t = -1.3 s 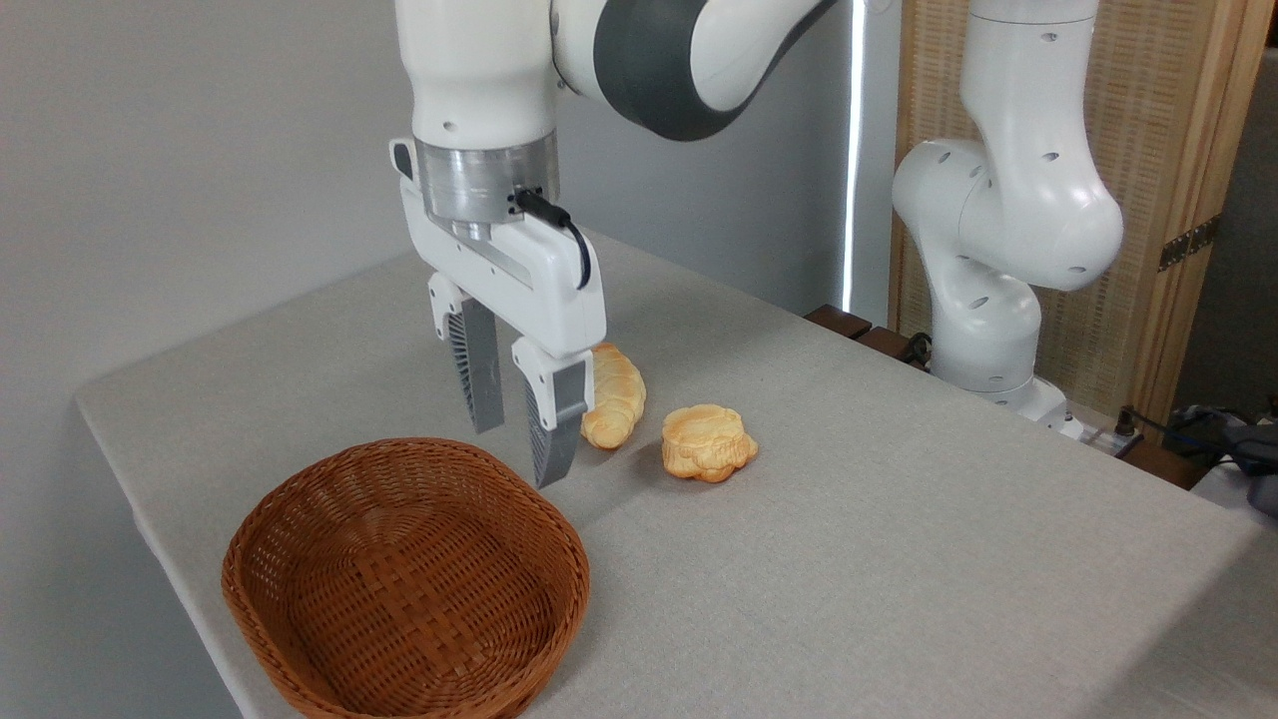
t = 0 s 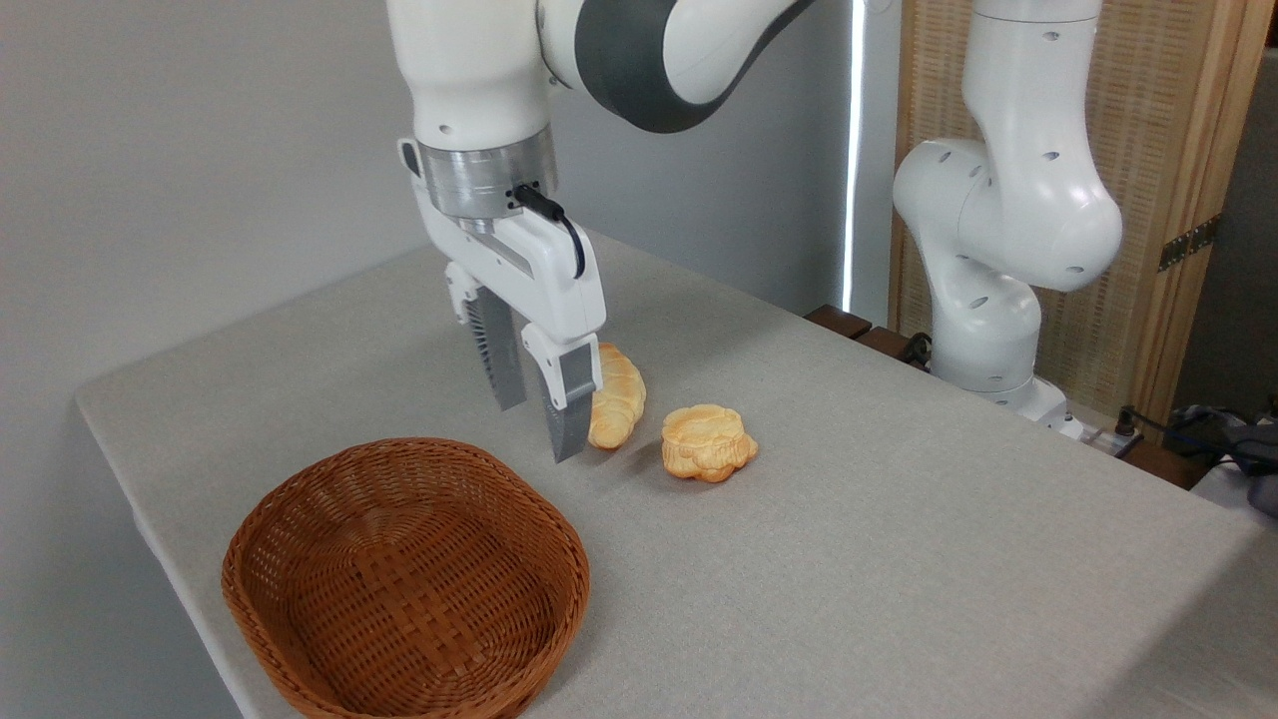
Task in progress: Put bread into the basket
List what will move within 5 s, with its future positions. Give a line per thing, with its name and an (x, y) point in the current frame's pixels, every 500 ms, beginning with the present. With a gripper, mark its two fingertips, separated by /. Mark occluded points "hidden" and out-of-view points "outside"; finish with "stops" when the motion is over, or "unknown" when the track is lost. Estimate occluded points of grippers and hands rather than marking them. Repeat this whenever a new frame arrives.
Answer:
round golden bread roll: (707, 441) (707, 441) (707, 441) (707, 441) (706, 443) (706, 445) (705, 447) (685, 437) (643, 416) (521, 413) (462, 506)
robot gripper: (565, 459)/(511, 407) (642, 449)/(612, 396) (683, 455)/(675, 397) (691, 464)/(694, 409) (691, 469)/(695, 416) (687, 475)/(692, 420) (683, 481)/(689, 423) (663, 462)/(670, 411) (623, 432)/(630, 387) (511, 425)/(504, 381) (457, 520)/(439, 473)

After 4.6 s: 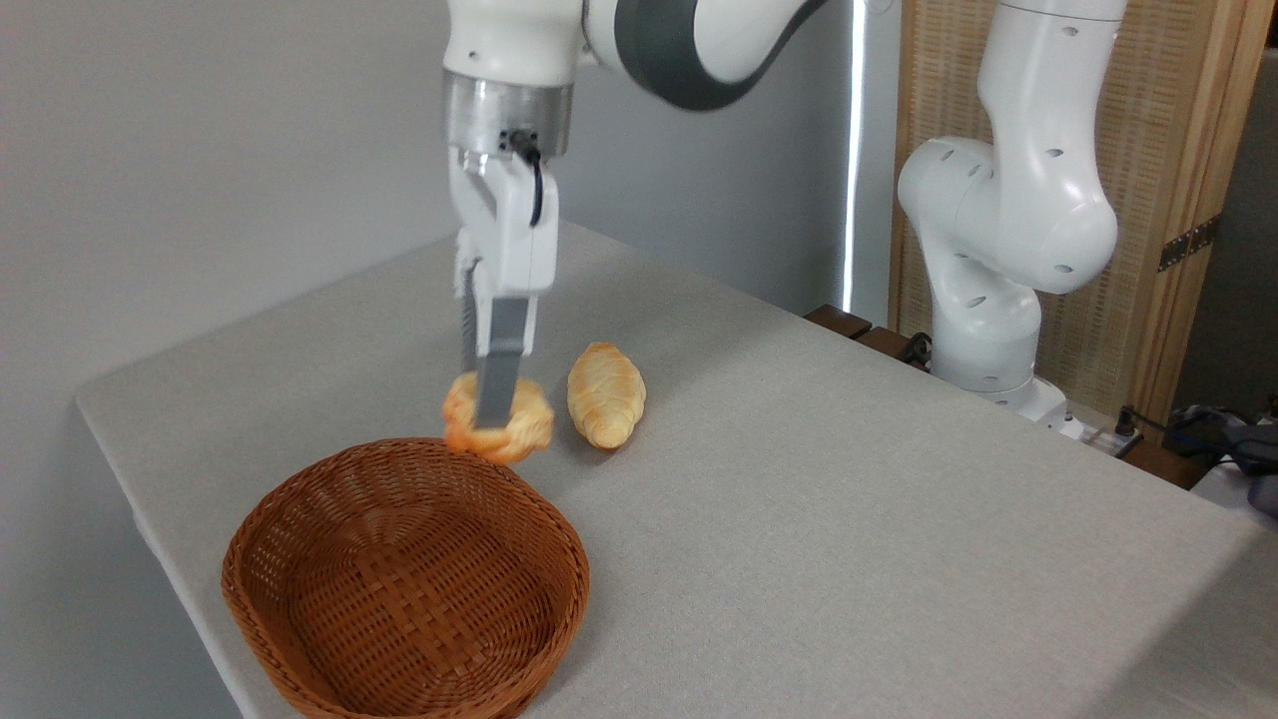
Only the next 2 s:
round golden bread roll: (497, 415) (453, 529) (448, 551) (443, 572) (439, 589)
robot gripper: (489, 427)/(479, 383) (449, 543)/(429, 495) (456, 552)/(424, 500) (464, 560)/(418, 505) (469, 567)/(413, 509)

